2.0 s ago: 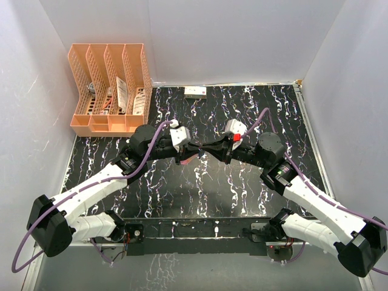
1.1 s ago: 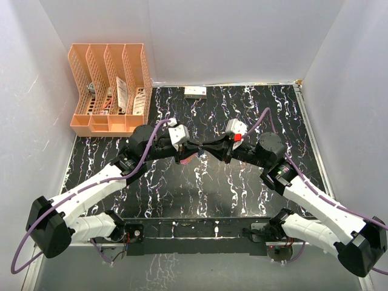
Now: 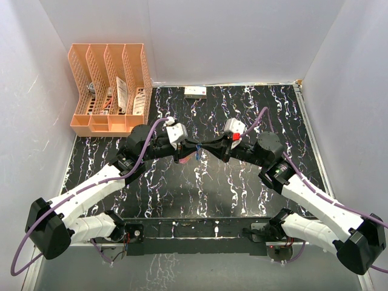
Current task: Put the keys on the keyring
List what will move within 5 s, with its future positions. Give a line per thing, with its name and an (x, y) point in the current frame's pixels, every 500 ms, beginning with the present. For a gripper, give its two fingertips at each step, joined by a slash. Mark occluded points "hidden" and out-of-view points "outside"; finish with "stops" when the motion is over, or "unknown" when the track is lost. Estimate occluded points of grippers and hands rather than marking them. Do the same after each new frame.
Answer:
keyring with pink tag: (187, 156) (187, 155) (187, 155) (198, 154) (201, 153) (202, 152) stops
blue-headed key: (198, 153) (193, 148) (197, 148) (198, 150) (199, 148) (200, 146) stops
robot's left gripper: (201, 144)/(202, 146) (201, 143)/(202, 144) (201, 142)/(201, 144) (190, 129)/(197, 139) (182, 125)/(191, 134) (188, 134)/(193, 143) (193, 138)/(197, 146) (196, 137)/(200, 144) (198, 136)/(201, 142) (200, 137)/(201, 141) (200, 136)/(201, 138)

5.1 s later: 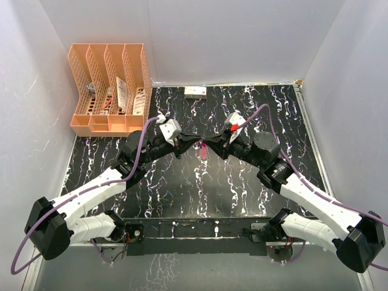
keyring with pink tag: (203, 150) (204, 149) (206, 147) (208, 148) (207, 148) (211, 149) (209, 146) (207, 145) (206, 146) stops
robot's left gripper: (200, 136)/(201, 137) (200, 135)/(201, 136) (201, 134)/(202, 135) (203, 134)/(203, 135) (202, 134)/(204, 136) (204, 135)/(206, 137) (190, 126)/(195, 131) (195, 132)/(200, 139) (195, 130)/(202, 143) (198, 129)/(204, 141) (203, 135)/(205, 147)
robot's right gripper: (203, 139)/(203, 139) (205, 138)/(205, 138) (206, 137)/(206, 137) (206, 136)/(206, 136) (206, 135)/(206, 135) (206, 134)/(206, 134) (207, 133)/(207, 132) (207, 132)/(207, 132) (207, 133)/(207, 133) (206, 135)/(206, 135) (205, 137)/(205, 137)

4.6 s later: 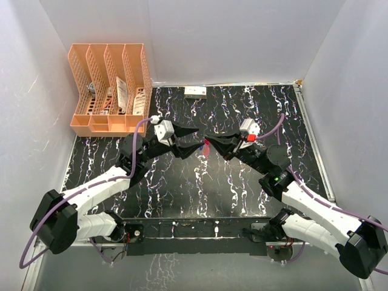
keyring with pink tag: (206, 148) (205, 149) (205, 151) (206, 150) (205, 149) (204, 148) (200, 147) (197, 147) (196, 150) (196, 153) (195, 156)
blue-headed key: (201, 147) (201, 146) (199, 148) (199, 145) (198, 145) (196, 145) (195, 144) (193, 143) (192, 145) (191, 148) (190, 151)
robot's left gripper: (199, 129)/(204, 141) (203, 135)/(206, 147) (204, 139)/(205, 142) (205, 140)/(205, 142) (205, 137)/(205, 139) (204, 134)/(204, 136) (200, 134)/(201, 136) (200, 137)/(201, 138) (199, 143)/(199, 144) (199, 147)/(199, 148) (199, 147)/(199, 149)
robot's right gripper: (206, 135)/(206, 135) (205, 137)/(205, 137) (204, 138)/(204, 138) (204, 138)/(204, 138) (203, 139)/(204, 138) (204, 140)/(207, 136) (208, 135)/(213, 128) (206, 143)/(210, 136) (205, 145)/(209, 138) (203, 147)/(206, 140) (201, 148)/(203, 143)

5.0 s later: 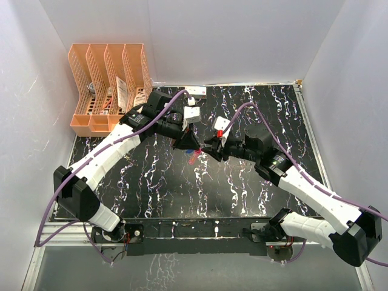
keyring with pink tag: (195, 156) (195, 156) (196, 155) (201, 153) (202, 145) (201, 142) (204, 139) (206, 138) (206, 138) (206, 138) (210, 135)
blue-headed key: (190, 151) (190, 151) (192, 152) (198, 149) (200, 140) (200, 136) (203, 133) (204, 131) (204, 133) (205, 134) (207, 134)
robot's left gripper: (199, 147)/(199, 149) (199, 148)/(199, 150) (200, 146)/(200, 148) (196, 134)/(198, 141) (185, 130)/(190, 140) (189, 118)/(196, 128) (197, 119)/(201, 125) (199, 121)/(202, 125) (202, 125)/(204, 128) (203, 126)/(204, 127) (206, 128)/(207, 129)
robot's right gripper: (201, 148)/(203, 143) (200, 145)/(201, 143) (200, 145)/(200, 144) (201, 142)/(201, 142) (203, 132)/(203, 132) (202, 130)/(202, 130) (205, 129)/(205, 129) (207, 126)/(207, 126) stops

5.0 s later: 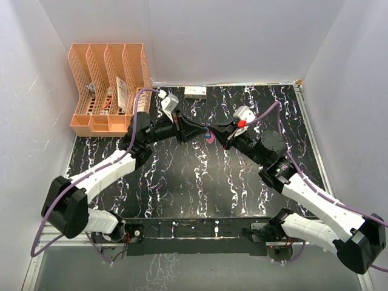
keyring with pink tag: (210, 135) (212, 135) (212, 133) (211, 131) (210, 130) (209, 129) (209, 136) (206, 142) (205, 145) stops
blue-headed key: (207, 134) (209, 129) (209, 128) (207, 127) (204, 127) (203, 127) (203, 133) (201, 139) (200, 143) stops
robot's left gripper: (206, 128)/(207, 130) (208, 131)/(208, 131) (209, 131)/(210, 133) (210, 132)/(210, 133) (207, 136)/(207, 137) (200, 134)/(204, 139) (187, 117)/(195, 125) (198, 126)/(201, 138) (202, 132)/(203, 140) (202, 132)/(203, 136) (203, 132)/(204, 133)
robot's right gripper: (208, 125)/(208, 125) (209, 120)/(209, 120) (209, 119)/(209, 119) (209, 117)/(209, 117) (207, 119)/(207, 118) (209, 115)/(209, 115) (209, 123)/(209, 123) (206, 130)/(206, 130) (204, 133)/(204, 133) stops

